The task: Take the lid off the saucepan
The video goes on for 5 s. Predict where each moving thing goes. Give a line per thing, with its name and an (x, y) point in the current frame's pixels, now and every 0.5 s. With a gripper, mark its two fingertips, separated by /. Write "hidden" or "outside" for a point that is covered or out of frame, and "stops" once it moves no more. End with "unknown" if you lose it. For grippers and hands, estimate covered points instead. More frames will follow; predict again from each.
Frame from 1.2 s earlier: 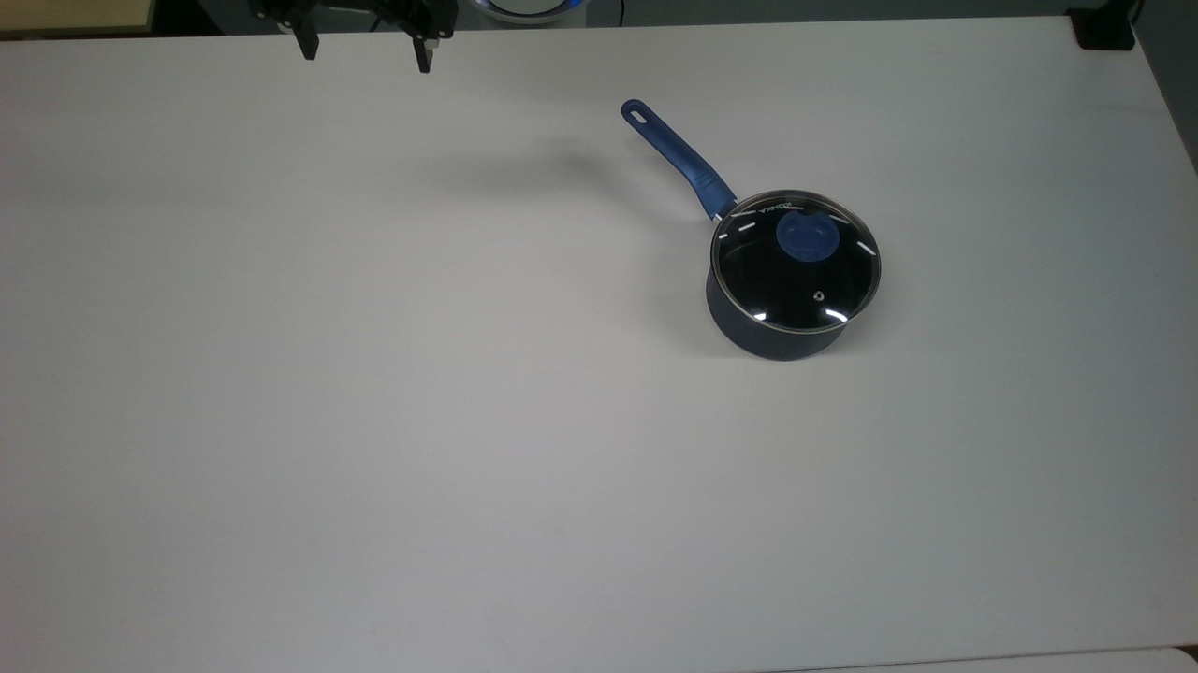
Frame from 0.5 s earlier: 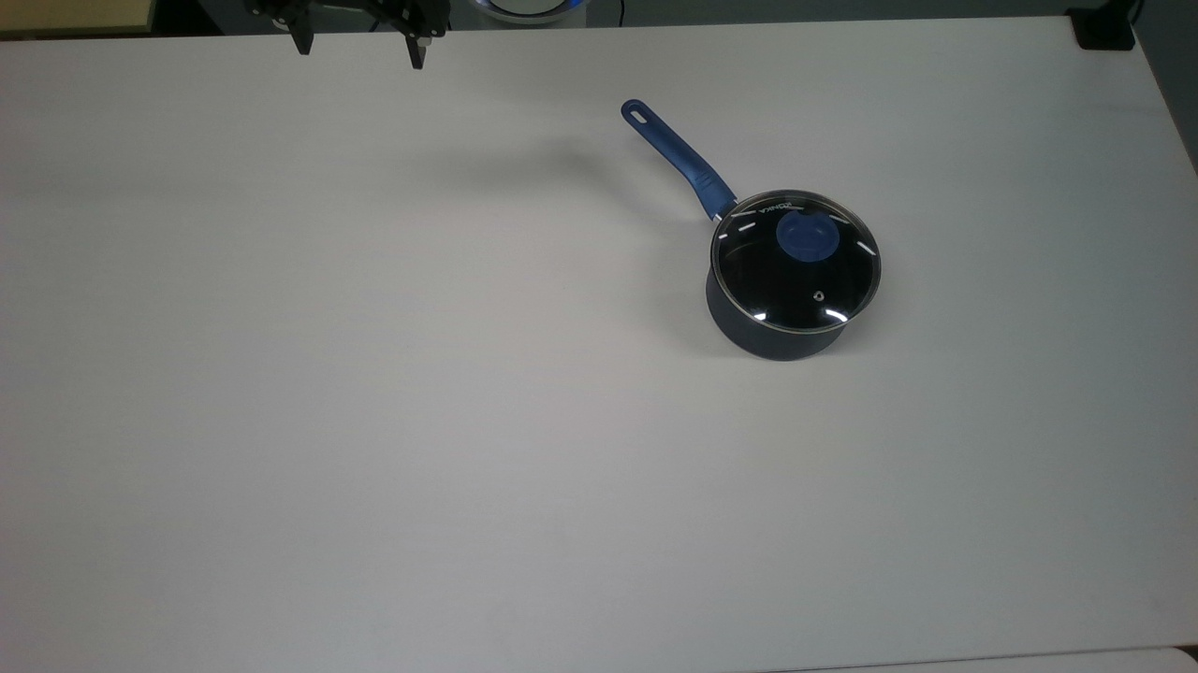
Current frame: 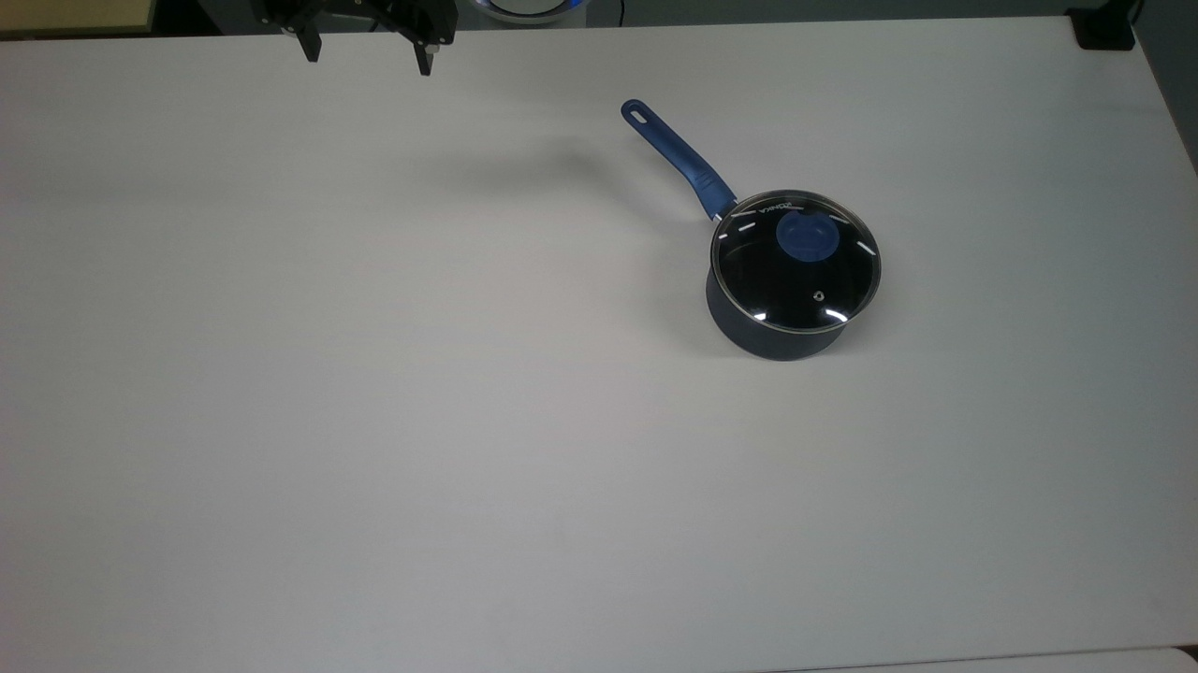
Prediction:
glass lid with blue knob: (796, 260) (796, 260) (796, 260) (796, 260) (796, 260) (796, 260) (796, 260) (796, 260) (796, 261) (780, 249) (747, 222)
gripper: (321, 53)/(423, 66) (330, 71)/(430, 82) (356, 77)/(457, 83) (531, 107)/(632, 102) (689, 187)/(783, 185) (767, 224)/(855, 218) (775, 237)/(862, 231) (779, 243)/(850, 239) (779, 247)/(838, 244) (777, 237)/(838, 234) (727, 200)/(792, 196)

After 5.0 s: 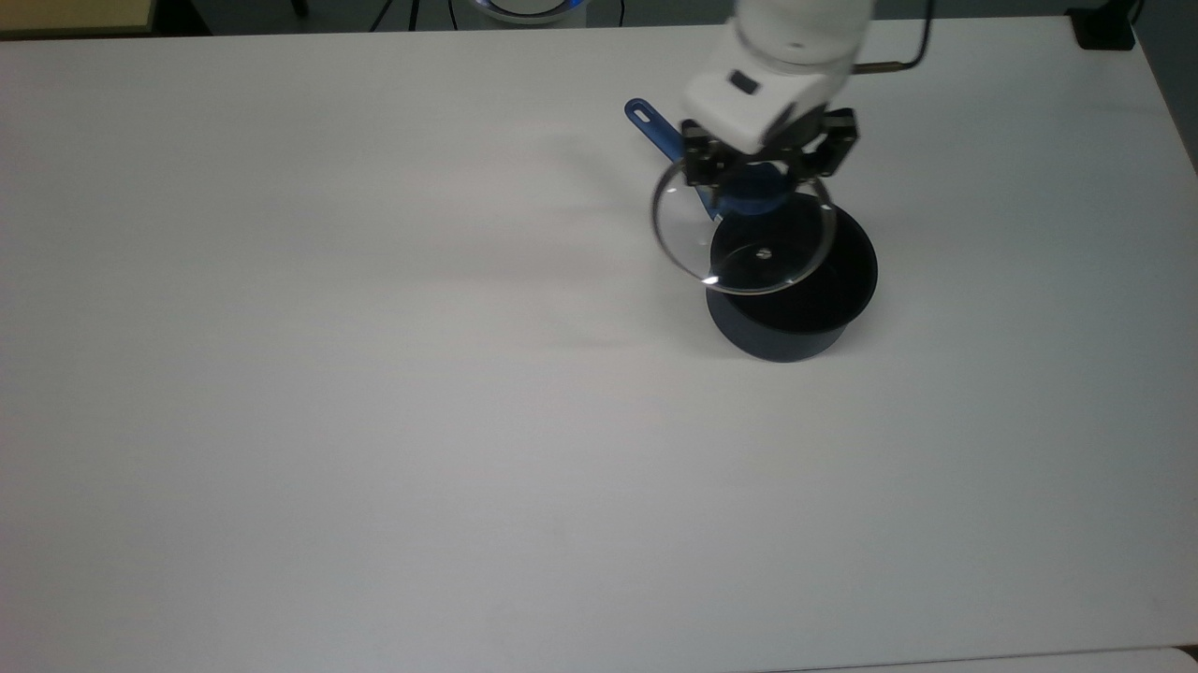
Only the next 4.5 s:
glass lid with blue knob: (745, 221) (550, 239) (425, 260) (398, 286) (395, 315) (398, 324) stops
gripper: (720, 199)/(786, 195) (511, 222)/(578, 223) (366, 226)/(431, 230) (360, 272)/(420, 276) (365, 296)/(423, 300) (370, 309)/(426, 312) (367, 308)/(431, 312) (356, 303)/(438, 309) (341, 199)/(435, 205) (374, 123)/(474, 132)

